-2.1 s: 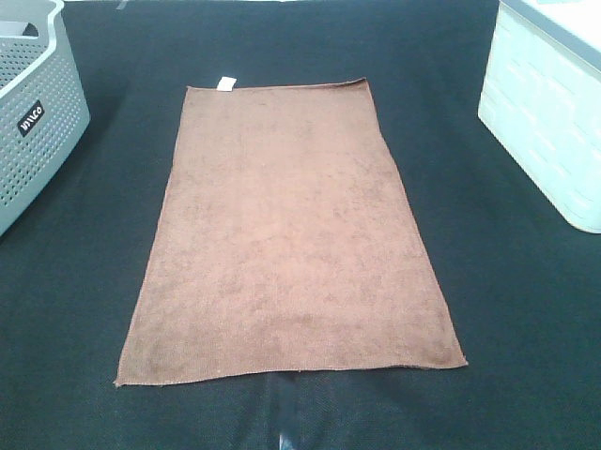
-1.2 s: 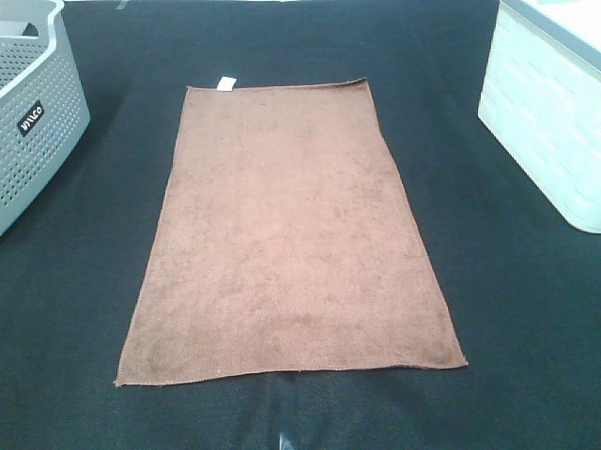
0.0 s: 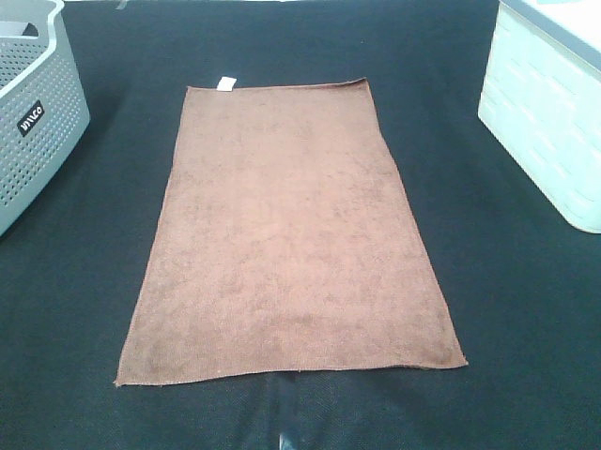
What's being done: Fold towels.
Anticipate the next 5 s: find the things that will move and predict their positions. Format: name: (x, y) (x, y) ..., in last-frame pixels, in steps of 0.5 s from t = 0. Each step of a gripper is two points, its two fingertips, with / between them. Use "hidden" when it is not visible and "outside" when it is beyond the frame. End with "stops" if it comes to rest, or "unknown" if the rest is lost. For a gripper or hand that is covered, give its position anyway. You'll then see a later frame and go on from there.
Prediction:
left gripper: outside outside outside outside outside (41, 231)/(12, 267) (120, 289)/(64, 324) (144, 313)/(94, 346) (176, 316)/(131, 346) (190, 317)/(146, 345) (181, 324)/(151, 344)
right gripper: outside outside outside outside outside (561, 262)/(591, 286) (462, 279)/(541, 305) (412, 291)/(477, 319) (386, 307)/(442, 325) (393, 307)/(445, 323) (401, 312)/(440, 323)

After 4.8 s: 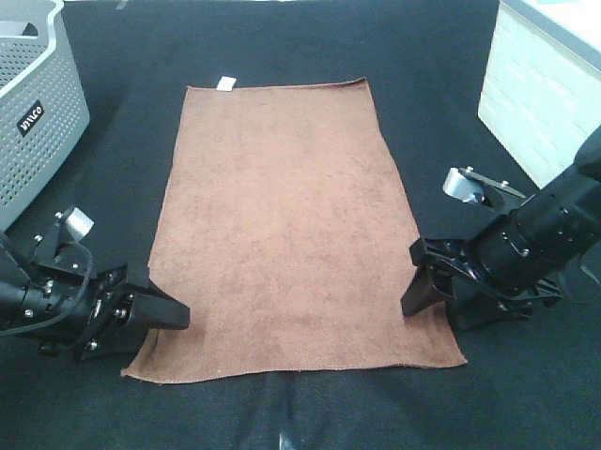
brown towel: (285, 244) (284, 244) (284, 244) (280, 268) (280, 242) (280, 212) (277, 184) (276, 158) (281, 151) (282, 155) (283, 159)
left gripper: (190, 318)/(146, 345) (169, 334)/(159, 341) (161, 343)/(153, 348) (125, 373)/(117, 379) (126, 305)/(118, 312) (129, 230)/(123, 237) (149, 137)/(141, 143) (164, 88)/(158, 94) (176, 85)/(168, 92) (182, 97)/(163, 107) (189, 109)/(157, 123)
right gripper: (404, 309)/(456, 323) (396, 316)/(416, 323) (407, 308)/(417, 315) (429, 353)/(439, 360) (413, 284)/(422, 290) (393, 206)/(401, 212) (364, 128)/(371, 134) (362, 91)/(369, 96) (367, 87)/(375, 92) (363, 102)/(386, 110) (359, 117)/(396, 127)

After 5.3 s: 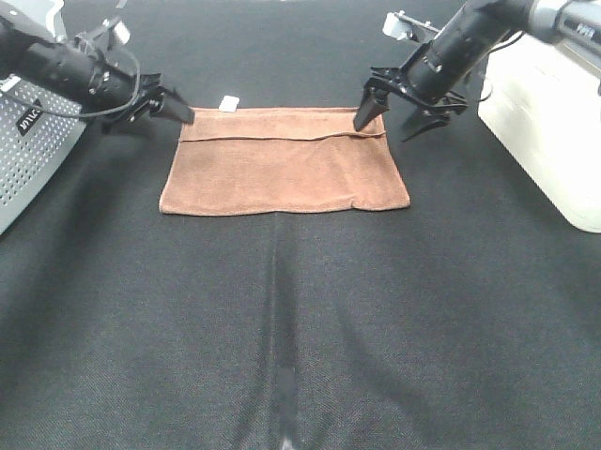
brown towel: (284, 162) (284, 162) (284, 162) (284, 162) (284, 162) (280, 164) (273, 183) (266, 194) (266, 166) stops
left gripper: (193, 117)/(153, 133) (192, 138)/(150, 156) (191, 159)/(148, 178) (191, 180)/(146, 200) (197, 187)/(163, 198) (173, 191)/(164, 195) (154, 213)/(147, 217) (141, 215)/(134, 220) (155, 141)/(149, 146) (172, 127)/(154, 139) (185, 128)/(146, 152)
right gripper: (357, 127)/(403, 139) (363, 145)/(412, 156) (370, 162)/(419, 175) (376, 180)/(426, 193) (373, 186)/(406, 189) (383, 195)/(392, 196) (390, 218)/(397, 218) (392, 220)/(399, 220) (379, 149)/(386, 151) (371, 144)/(390, 151) (360, 140)/(404, 158)

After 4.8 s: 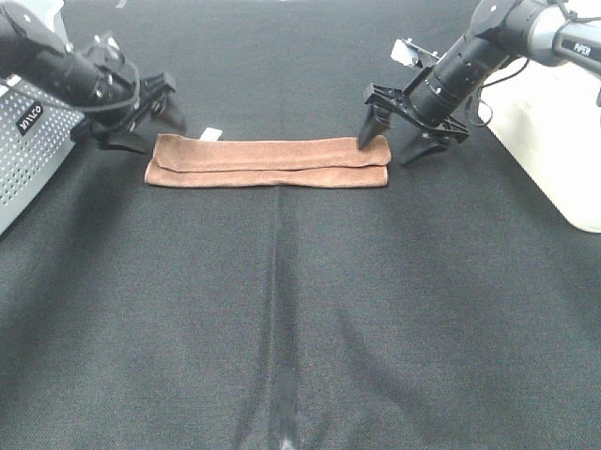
brown towel: (269, 163) (269, 163) (273, 163) (276, 163) (218, 151) (255, 143) (276, 152) (285, 158) stops
left gripper: (185, 125)/(148, 149) (184, 133)/(141, 156) (187, 145)/(161, 159) (189, 157)/(183, 162) (131, 112)/(124, 116) (235, 85)/(228, 91) (305, 90)/(276, 112) (303, 45)/(262, 76) (254, 23)/(213, 52) (214, 30)/(175, 55) (215, 37)/(174, 62)
right gripper: (361, 145)/(402, 162) (358, 133)/(408, 152) (358, 133)/(409, 151) (359, 133)/(409, 151) (360, 127)/(411, 145) (359, 129)/(410, 148) (357, 129)/(408, 149) (339, 108)/(388, 134) (289, 96)/(331, 132) (249, 99)/(284, 142) (285, 111)/(324, 149)

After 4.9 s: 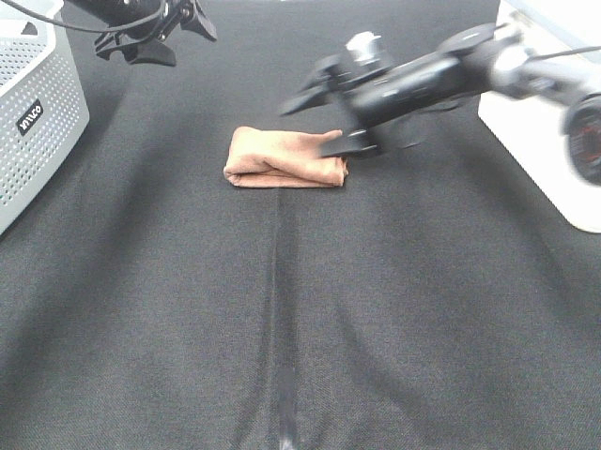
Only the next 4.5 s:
left gripper: (216, 38)/(176, 63) (209, 31)/(166, 54) outside outside outside outside outside outside outside outside
right gripper: (281, 112)/(319, 151) (308, 100)/(351, 137) outside outside outside outside outside outside outside outside

